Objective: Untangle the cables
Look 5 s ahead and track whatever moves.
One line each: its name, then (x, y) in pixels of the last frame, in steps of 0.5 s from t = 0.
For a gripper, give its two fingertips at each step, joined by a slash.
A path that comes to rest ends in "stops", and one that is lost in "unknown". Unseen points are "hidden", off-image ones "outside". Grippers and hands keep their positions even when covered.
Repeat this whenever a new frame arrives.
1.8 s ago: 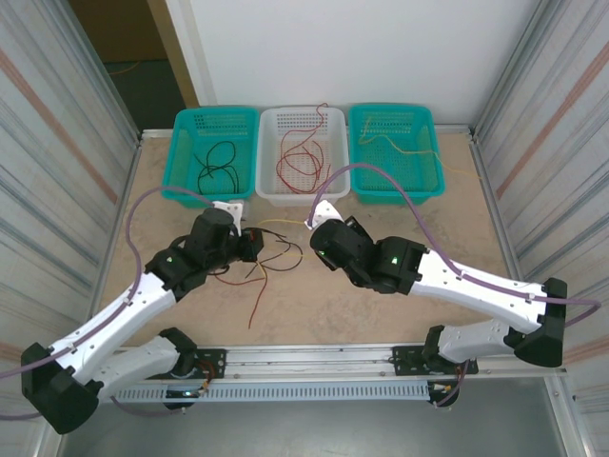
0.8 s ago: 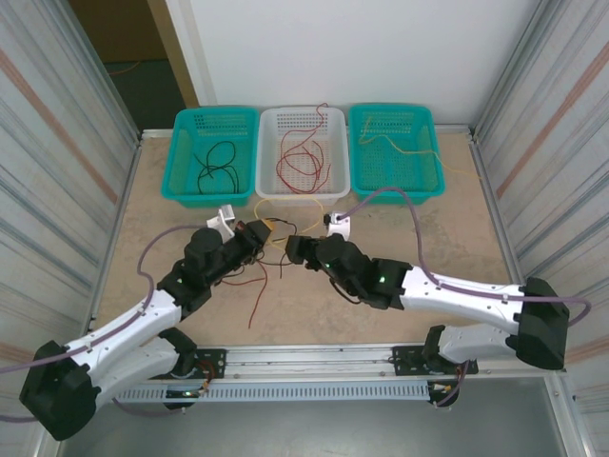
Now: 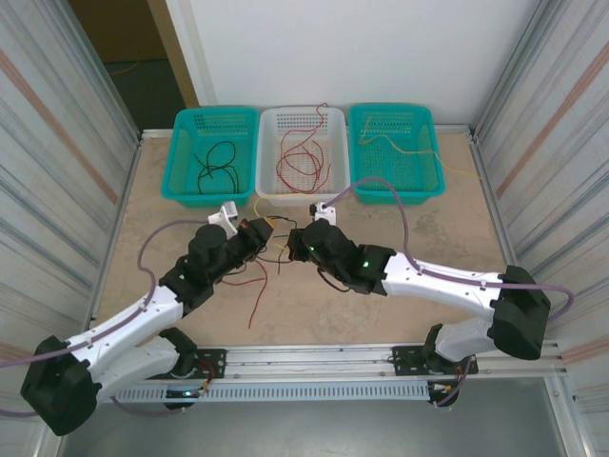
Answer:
yellow cable: (284, 213) (285, 204) (312, 209) (351, 181) (364, 169) (380, 150) (389, 136) (385, 140) (383, 153) stops
long black cable: (266, 244) (239, 244) (249, 249) (277, 249) (280, 235) stops
short black cable: (271, 246) (241, 247) (253, 249) (286, 252) (287, 247) stops
robot's left gripper: (274, 224)/(275, 223) (246, 225)/(246, 225) (248, 231)/(248, 231) (251, 242)/(270, 247) (246, 243)/(272, 248) (263, 234)/(285, 237) (261, 233)/(281, 231) (264, 219)/(283, 212) (242, 263)/(257, 255) (242, 290)/(258, 283) (244, 290)/(258, 278)
robot's right gripper: (292, 233)/(294, 234) (327, 228)/(328, 227) (365, 216)/(367, 215) (385, 189)/(386, 188) (393, 172)/(395, 171) (413, 149)/(415, 149) (435, 117)/(438, 118) (426, 108)/(441, 116) (368, 180)/(388, 184) (324, 256)/(343, 256) (320, 253)/(339, 252)

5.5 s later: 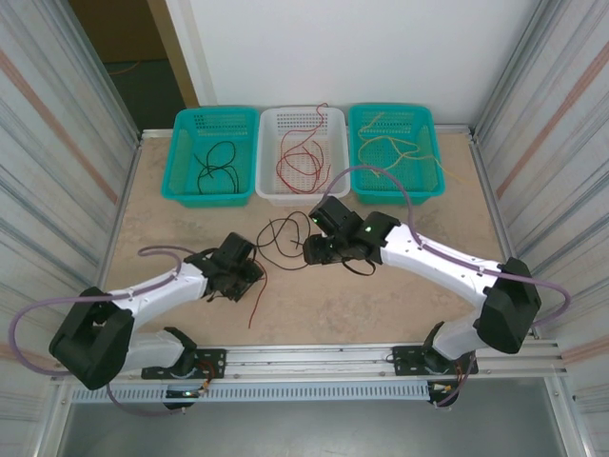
red cable: (245, 282) (245, 282) (245, 282) (250, 281) (250, 251) (249, 208) (255, 187) (259, 186) (264, 185) (264, 185) (269, 188)
robot's left gripper: (246, 288)/(258, 276) (253, 282)/(262, 272) (252, 285)/(260, 275) (254, 285)/(258, 280) (254, 262)/(255, 262) (244, 219)/(245, 219) (254, 202)/(254, 202) (261, 198)/(261, 198) (263, 194)/(264, 194) (260, 194)/(260, 193) (238, 197)/(239, 197)
robot's right gripper: (310, 253)/(325, 251) (305, 251)/(318, 249) (309, 247)/(321, 245) (310, 245)/(322, 244) (310, 243)/(322, 241) (296, 224)/(311, 222) (282, 209)/(301, 207) (280, 202)/(298, 202) (274, 197)/(290, 197) (276, 198)/(278, 198) (292, 200)/(293, 200)

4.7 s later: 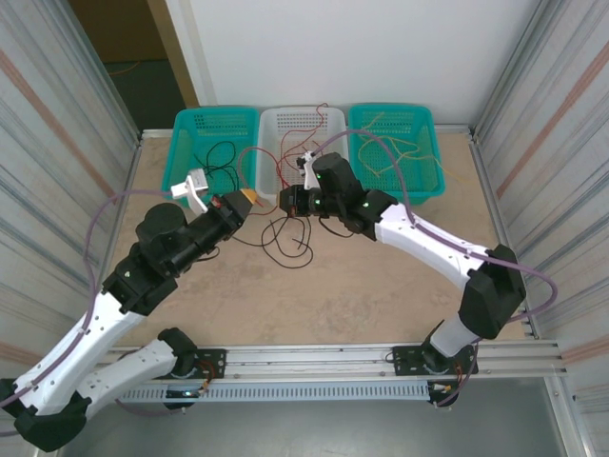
red cable: (264, 185) (272, 189) (278, 197) (284, 197) (297, 169) (315, 135) (313, 135) (308, 164) stops
robot's left gripper: (254, 195)/(255, 194) (231, 198)/(232, 198) (232, 212)/(233, 213) (231, 217)/(232, 218) (206, 213)/(237, 218) (208, 233)/(234, 231) (223, 246)/(246, 242) (225, 251)/(245, 245) (224, 260)/(239, 252) (213, 266)/(227, 257) (217, 266)/(230, 257)
robot's right gripper: (279, 199)/(280, 199) (304, 207)/(304, 207) (316, 209)/(316, 209) (320, 205)/(321, 204) (325, 175)/(326, 175) (343, 124)/(344, 124) (327, 120)/(336, 124) (323, 172)/(342, 176) (291, 241)/(306, 237) (288, 252)/(299, 248) (284, 255)/(294, 251)

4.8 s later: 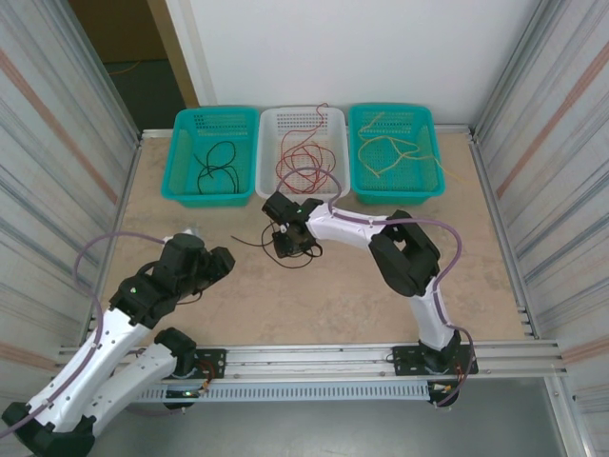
long black cable: (280, 235) (279, 245) (283, 255) (286, 256) (289, 254) (290, 251) (286, 243) (275, 228) (275, 223) (269, 217) (274, 221)
robot's left gripper: (217, 266)/(231, 258) (218, 265)/(230, 257) (219, 264)/(232, 256) (223, 263)/(235, 255) (223, 262)/(234, 255) (222, 262)/(234, 255) (242, 247)/(254, 241) (279, 236)/(289, 238) (284, 228)/(285, 228) (267, 205)/(267, 205) (275, 205)/(275, 205)
robot's right gripper: (283, 251)/(294, 247) (288, 255)/(288, 255) (289, 271)/(290, 271) (287, 241)/(301, 236) (287, 245)/(299, 242) (291, 245)/(291, 245) (282, 211)/(283, 210) (272, 194)/(272, 194) (268, 192)/(279, 190) (295, 193)/(312, 189) (276, 227)/(286, 211)

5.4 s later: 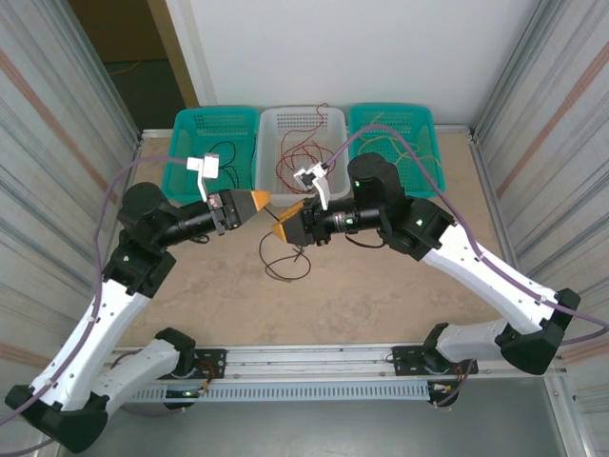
long black cable: (274, 227) (266, 239) (274, 233) (283, 218) (288, 218) (292, 221) (298, 227) (282, 240) (233, 196) (219, 169) (209, 165)
robot's left gripper: (269, 197)/(269, 197) (250, 192)/(250, 192) (227, 201)/(245, 200) (264, 218)/(282, 228) (293, 224)/(302, 235) (296, 225)/(297, 226) (307, 234)/(308, 234) (291, 232)/(291, 232) (225, 170)/(225, 170) (220, 134)/(220, 133) (207, 133)/(223, 119)
robot's right gripper: (274, 229)/(278, 222) (265, 225)/(265, 224) (271, 193)/(271, 193) (282, 168)/(282, 168) (284, 162)/(285, 162) (290, 157)/(290, 157) (288, 166)/(289, 166) (315, 162)/(333, 166) (323, 189)/(341, 191) (291, 231)/(309, 227) (284, 243)/(302, 239)

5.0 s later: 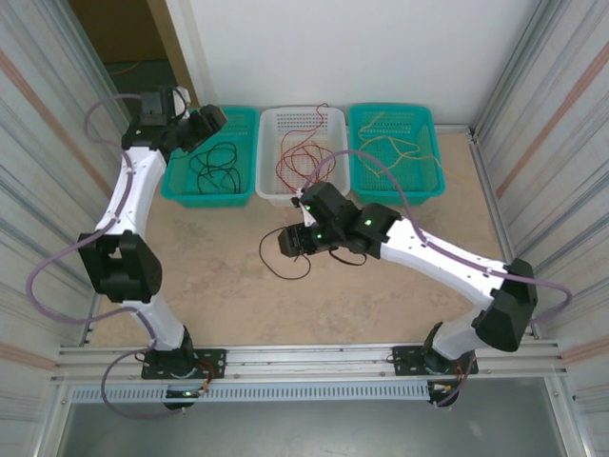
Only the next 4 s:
short black cable: (286, 254) (286, 254) (285, 259) (280, 253) (274, 218) (269, 184) (272, 184) stops
robot's left gripper: (207, 134)/(223, 120) (202, 200)/(214, 194) (207, 240)/(215, 236) (215, 235)/(224, 231) (218, 215)/(226, 217) (270, 214)/(282, 228) (271, 208)/(285, 218) (264, 203)/(276, 211) (274, 202)/(275, 203)
robot's right gripper: (283, 244)/(301, 239) (273, 270)/(286, 265) (266, 272)/(272, 269) (264, 262)/(265, 262) (264, 184)/(265, 184) (263, 175)/(263, 175) (264, 176)/(265, 176) (263, 186)/(263, 186) (265, 188)/(275, 188)

